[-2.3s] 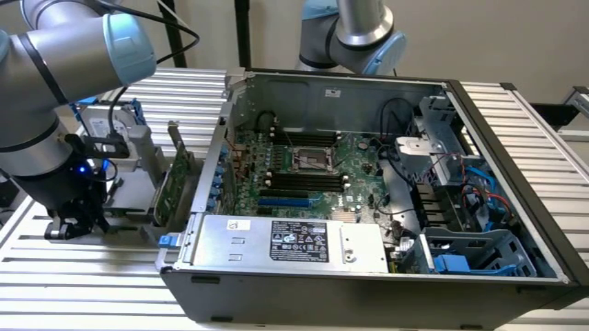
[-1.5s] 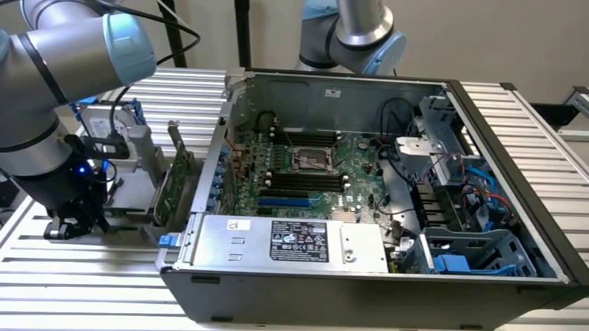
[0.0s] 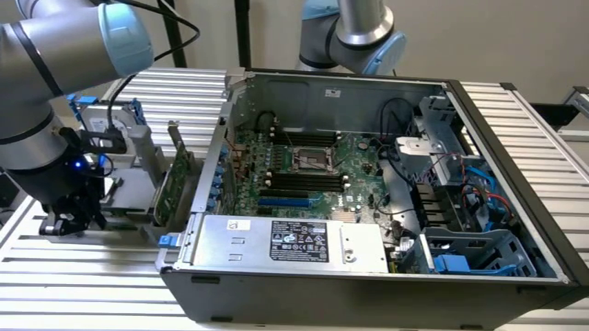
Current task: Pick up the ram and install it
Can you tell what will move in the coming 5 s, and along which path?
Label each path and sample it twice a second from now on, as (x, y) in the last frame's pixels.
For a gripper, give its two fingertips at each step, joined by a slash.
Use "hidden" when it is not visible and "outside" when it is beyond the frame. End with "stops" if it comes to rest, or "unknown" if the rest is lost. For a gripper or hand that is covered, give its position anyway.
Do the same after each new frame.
green RAM stick: (98, 225) (92, 220) (86, 214) (80, 207) (83, 199) (87, 191) (90, 183) (93, 175) (102, 168) (112, 161) (121, 153)
gripper: (97, 228)/(97, 228) (93, 221)/(93, 221) (88, 214)/(88, 214) (83, 207)/(83, 207) (82, 199)/(82, 199) (84, 192)/(84, 192) (87, 185)/(87, 185) (92, 177)/(92, 177) (102, 169)/(102, 169) (113, 161)/(113, 161) (126, 152)/(126, 152)

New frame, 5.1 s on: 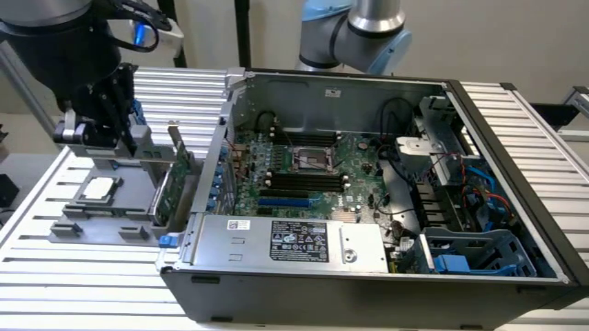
green RAM stick: (123, 152) (141, 148) (160, 146) (177, 146) (194, 145) (211, 143) (232, 143) (251, 141) (268, 140) (283, 138) (293, 135)
gripper: (129, 150)/(129, 150) (146, 146)/(146, 146) (164, 145)/(164, 145) (183, 144)/(183, 144) (201, 144)/(201, 144) (219, 143)/(219, 143) (237, 142)/(237, 142) (255, 141)/(255, 141) (272, 139)/(272, 139) (289, 138)/(289, 138) (299, 135)/(299, 135)

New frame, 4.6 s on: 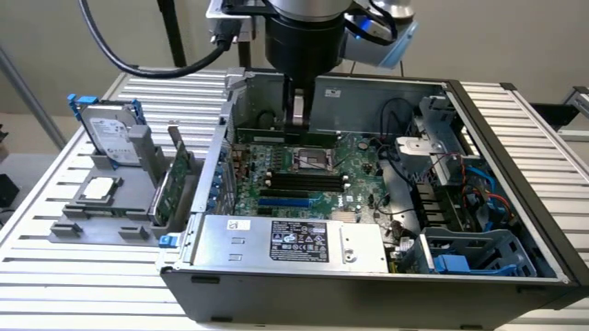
green RAM stick: (286, 138) (294, 134) (302, 130) (307, 127) (309, 126) (309, 126) (309, 127) (308, 129) (308, 132) (308, 134) (308, 137)
gripper: (291, 137)/(291, 137) (300, 135)/(300, 135) (305, 129)/(305, 129) (313, 125)/(313, 125) (313, 125)/(313, 125) (313, 125)/(313, 125) (313, 125)/(313, 125) (313, 128)/(313, 128) (312, 131)/(312, 131) (311, 133)/(311, 133) (311, 136)/(311, 136)

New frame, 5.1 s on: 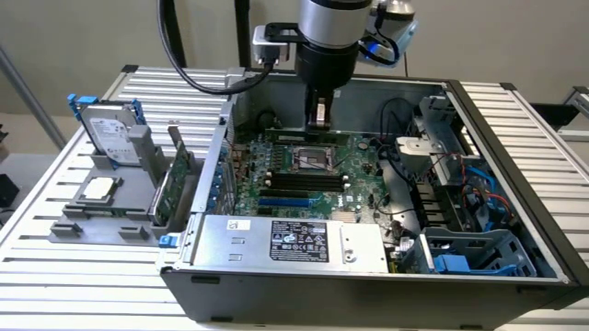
green RAM stick: (307, 138) (307, 141) (306, 144) (307, 149) (308, 153) (308, 157) (309, 161) (309, 165) (309, 169) (309, 173) (308, 175)
gripper: (311, 136)/(311, 136) (310, 139)/(310, 139) (310, 143)/(310, 143) (310, 147)/(310, 147) (311, 152)/(311, 152) (313, 156)/(313, 156) (314, 160)/(314, 160) (314, 164)/(314, 164) (313, 167)/(313, 167) (313, 171)/(313, 171) (312, 175)/(312, 175)

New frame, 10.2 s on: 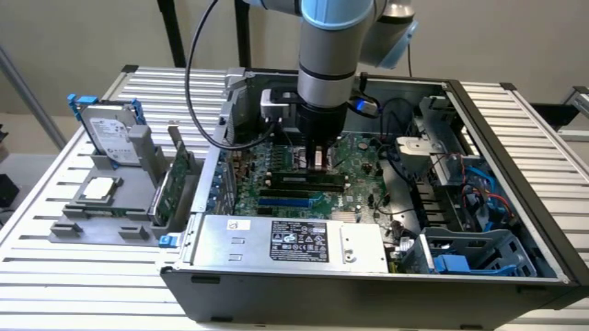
gripper: (311, 178)/(311, 178) (311, 178)/(311, 178) (311, 179)/(311, 179) (311, 180)/(311, 180) (311, 180)/(311, 180) (311, 159)/(313, 193) (311, 156)/(313, 190) (312, 153)/(314, 180) (313, 168)/(313, 168) stops

